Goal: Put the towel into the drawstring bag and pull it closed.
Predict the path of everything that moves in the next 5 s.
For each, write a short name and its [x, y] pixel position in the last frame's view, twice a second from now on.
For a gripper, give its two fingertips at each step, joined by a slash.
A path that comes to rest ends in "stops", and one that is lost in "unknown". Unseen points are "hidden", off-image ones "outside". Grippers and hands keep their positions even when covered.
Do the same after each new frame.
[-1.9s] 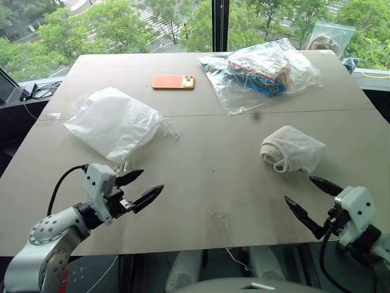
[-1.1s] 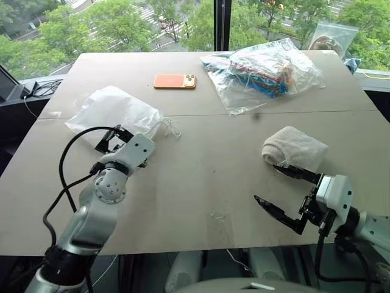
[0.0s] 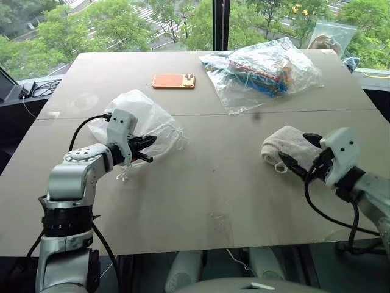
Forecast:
white drawstring bag: [136, 127] [156, 132] [156, 132] [156, 132] [157, 131] [162, 122] [166, 113] [167, 120] [166, 128] stops
rolled beige towel: [293, 150] [293, 145] [288, 149] [284, 153] [268, 158] [232, 156] [195, 154] [193, 146] [186, 147] stops
left gripper: [157, 137]/[156, 139] [175, 139]/[174, 140] [176, 138]/[175, 140] [176, 137]/[176, 139] [179, 138]/[179, 140] [184, 139]/[184, 141] [189, 141]/[188, 143] [189, 141]/[188, 142] [191, 136]/[191, 138] [194, 136]/[193, 137] [195, 135]/[194, 137]
right gripper: [278, 152]/[303, 135] [286, 149]/[302, 135] [284, 152]/[298, 141] [282, 155]/[295, 146] [268, 157]/[278, 153] [230, 151]/[237, 148] [191, 145]/[196, 143] [198, 141]/[207, 135] [197, 144]/[210, 134] [206, 130]/[218, 125] [212, 124]/[214, 119]

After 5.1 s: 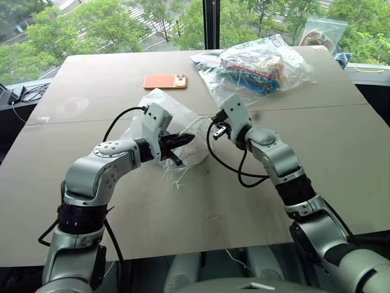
white drawstring bag: [166, 129] [188, 116] [196, 119] [194, 119] [194, 119] [196, 120] [198, 122] [201, 122] stops
rolled beige towel: [186, 147] [194, 134] [196, 140] stops
left gripper: [195, 135]/[194, 137] [193, 120]/[192, 122] [199, 123]/[199, 125] [199, 126]/[198, 128] [200, 126]/[199, 128] [199, 125]/[199, 127] [199, 124]/[199, 126] [183, 134]/[188, 139] [158, 149]/[169, 158] [160, 147]/[169, 156] [166, 143]/[169, 148]
right gripper: [213, 124]/[213, 118] [225, 120]/[228, 118] [232, 133]/[235, 132] [216, 140]/[224, 131] [214, 143]/[223, 136] [230, 139]/[236, 134] [246, 135]/[249, 132] [252, 130]/[254, 127] [250, 124]/[253, 121] [253, 121]/[256, 119] [258, 118]/[261, 116]

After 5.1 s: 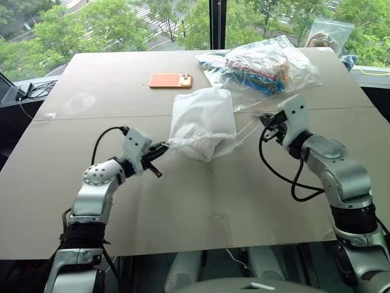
white drawstring bag: [203, 124] [239, 110] [283, 109] [292, 118] [277, 122] [267, 125] [268, 126] [267, 121] [251, 101] [252, 69] [267, 70]
rolled beige towel: [197, 141] [240, 122] [288, 120] [300, 126] [285, 131] [264, 139] [268, 139] [268, 133] [256, 108] [248, 94] [262, 95]
left gripper: [167, 142]/[169, 146] [127, 87]/[129, 89] [94, 43]/[97, 45] [187, 116]/[188, 118] [199, 136]/[202, 141] [216, 160]/[226, 174] [250, 157]/[263, 165] [250, 150]/[251, 152] [212, 102]/[213, 105] [189, 62]/[189, 64] [184, 82]/[186, 85]
right gripper: [260, 118]/[263, 115] outside outside [328, 79]/[332, 76] [297, 146]/[300, 144] [267, 150]/[270, 148] [275, 139]/[278, 137] [288, 128]/[291, 126] [305, 104]/[308, 102] outside outside

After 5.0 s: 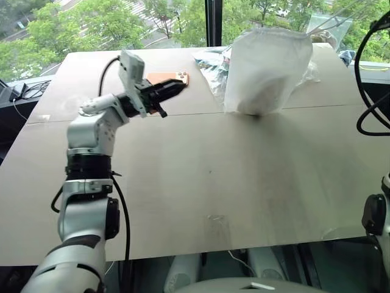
white drawstring bag: [267, 70] [266, 83] [264, 100] [255, 134] [252, 142] [253, 142] [254, 142] [253, 131] [252, 78] [249, 63] [244, 96]
rolled beige towel: [262, 95] [262, 101] [262, 108] [254, 139] [249, 152] [251, 152] [251, 152] [252, 139] [255, 86] [249, 88] [242, 114]
left gripper: [184, 82]/[186, 85] [193, 84]/[203, 93] [192, 84]/[203, 95] [197, 98]/[206, 111] [200, 129]/[206, 148] [206, 147]/[207, 172] [213, 157]/[213, 173] [213, 148]/[214, 150] [191, 66]/[193, 69] [151, 14]/[154, 16] [156, 64]/[161, 69]
right gripper: outside outside outside [299, 185]/[302, 181] [298, 180]/[301, 177] [297, 177]/[300, 174] [299, 170]/[301, 168] [316, 141]/[318, 138] [377, 59]/[380, 55] outside outside

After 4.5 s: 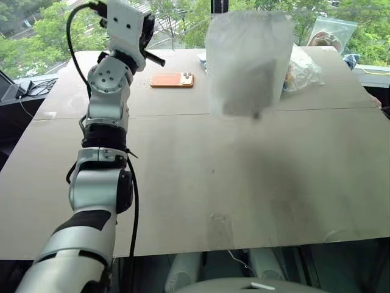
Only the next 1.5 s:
white drawstring bag: [249, 63] [244, 96] [239, 130] [235, 156]
rolled beige towel: [249, 88] [242, 114] [235, 141] [229, 162]
left gripper: [151, 14]/[154, 16] [156, 64]/[161, 69] [161, 114]/[168, 122] [155, 159]/[169, 174]

